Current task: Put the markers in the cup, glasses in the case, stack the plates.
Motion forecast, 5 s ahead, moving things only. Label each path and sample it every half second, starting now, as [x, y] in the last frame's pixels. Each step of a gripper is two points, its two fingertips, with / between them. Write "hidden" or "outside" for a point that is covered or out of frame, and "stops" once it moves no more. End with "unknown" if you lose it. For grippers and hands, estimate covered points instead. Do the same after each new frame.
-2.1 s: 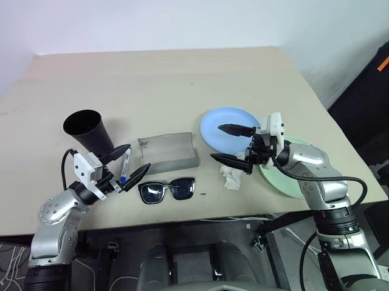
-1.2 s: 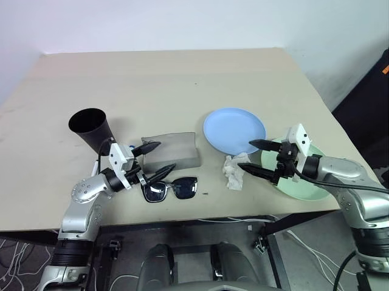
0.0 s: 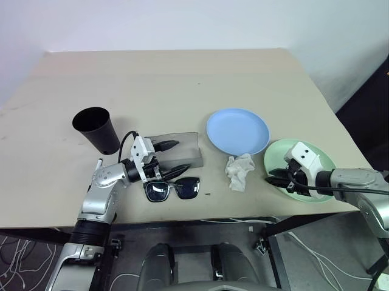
green plate: [300, 170] [299, 166] [300, 166] [300, 165] [301, 153] [272, 125] [245, 120] [234, 127] stops
crumpled white tissue: [238, 172] [238, 172] [238, 172] [238, 172] [238, 172] [238, 172] [238, 172] [238, 172] [238, 172] [238, 172] [235, 161]
left gripper: [179, 142]/[191, 164] [182, 145]/[192, 168] [184, 143]/[194, 166] [184, 142]/[194, 164] [182, 140]/[193, 162] [172, 132]/[185, 154] [165, 131]/[179, 153] [163, 134]/[177, 155] stops
right gripper: [269, 172]/[264, 179] [278, 173]/[276, 178] [282, 172]/[275, 183] [280, 174]/[272, 185] [285, 166]/[282, 169] [264, 138]/[260, 141] [241, 129]/[235, 139] [233, 129]/[223, 149] [240, 135]/[226, 156] [245, 153]/[229, 171] [243, 153]/[230, 166]

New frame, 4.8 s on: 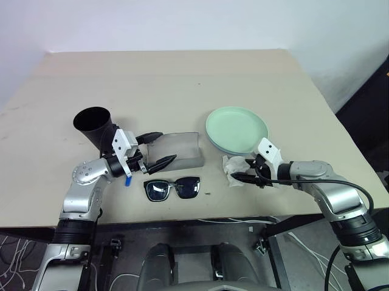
crumpled white tissue: [236, 170] [234, 149] [232, 128] [226, 131] [223, 131] stops
black sunglasses: [171, 189] [171, 189] [171, 189] [171, 189] [171, 189] [171, 189] [171, 189] [169, 189] [165, 143] [164, 152] [166, 156]
left gripper: [163, 133]/[177, 155] [160, 137]/[174, 158] [156, 140]/[171, 161] [145, 145]/[161, 166] [127, 154]/[146, 174] [117, 157]/[137, 175] [121, 154]/[142, 172] [123, 156]/[143, 175] [111, 162]/[133, 179] stops
right gripper: [245, 160]/[230, 175] [241, 142]/[231, 152] [236, 125]/[231, 129] [234, 117]/[222, 128] [188, 146]/[186, 164] [172, 173]/[174, 194] [172, 181]/[174, 195] [170, 184]/[170, 188] [168, 138]/[167, 142] [165, 150]/[166, 155] [163, 154]/[169, 167]

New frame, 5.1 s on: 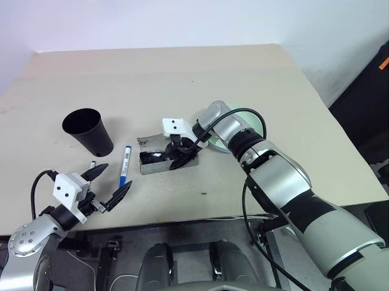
grey glasses case: [168, 153] [168, 153] [168, 153] [168, 153] [168, 157] [169, 160] [171, 163] stops
white marker with black cap: [91, 180] [91, 180] [91, 180] [91, 180] [91, 180] [91, 180] [91, 180] [91, 180] [91, 180] [83, 182] [61, 171]
left gripper: [109, 164]/[132, 181] [109, 162]/[132, 179] [109, 162]/[132, 179] [109, 162]/[132, 179] [108, 161]/[131, 178] [97, 162]/[123, 177] [87, 162]/[114, 176] [60, 174]/[91, 178] [67, 179]/[98, 180] [72, 182]/[87, 183] [58, 172]/[64, 172]
right gripper: [163, 155]/[170, 169] [156, 135]/[156, 156] [156, 100]/[147, 114] [155, 111]/[153, 115] [165, 132]/[163, 136] [162, 140]/[161, 144] [160, 148]/[160, 153] [159, 153]/[158, 158] [162, 150]/[161, 155] [162, 147]/[162, 152] [164, 143]/[162, 153]

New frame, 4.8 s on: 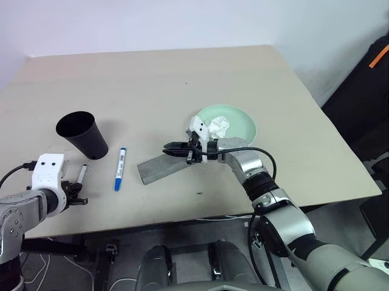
white marker with black cap: [78, 184] [35, 152] [15, 98] [44, 87] [69, 102] hidden hidden hidden hidden hidden hidden
white marker with blue cap: [126, 167] [126, 167] [126, 167] [126, 167] [126, 167] [126, 167] [126, 167] [126, 167] [126, 167] [123, 167] [121, 147]
left gripper: [75, 184]/[81, 185] [32, 154]/[39, 153] [12, 100]/[21, 100] [42, 89]/[50, 88] [67, 105]/[74, 105] [56, 104]/[91, 109] [71, 129]/[105, 132] [86, 154]/[119, 154] [104, 166]/[133, 167] [114, 170]/[126, 170] [116, 151]/[124, 152]
right gripper: [163, 147]/[162, 151] [165, 138]/[162, 157] [166, 132]/[161, 157] [172, 129]/[163, 152] [174, 129]/[165, 152] [174, 127]/[165, 152] [177, 125]/[167, 149] [179, 123]/[170, 147] [185, 123]/[175, 145] [188, 124]/[177, 145] [189, 127]/[179, 149]

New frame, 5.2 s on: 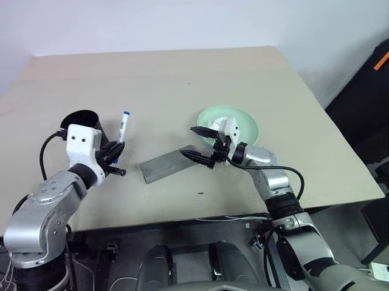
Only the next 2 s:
white marker with blue cap: [121, 137] [89, 92] [53, 82] [60, 94] [78, 118]
left gripper: [117, 142]/[124, 143] [89, 101]/[98, 101] [54, 90]/[64, 89] [59, 101]/[67, 100] [61, 106]/[80, 107]
right gripper: [190, 128]/[180, 151] [185, 133]/[177, 157] [182, 138]/[173, 162] [185, 136]/[175, 159] [186, 133]/[176, 158]

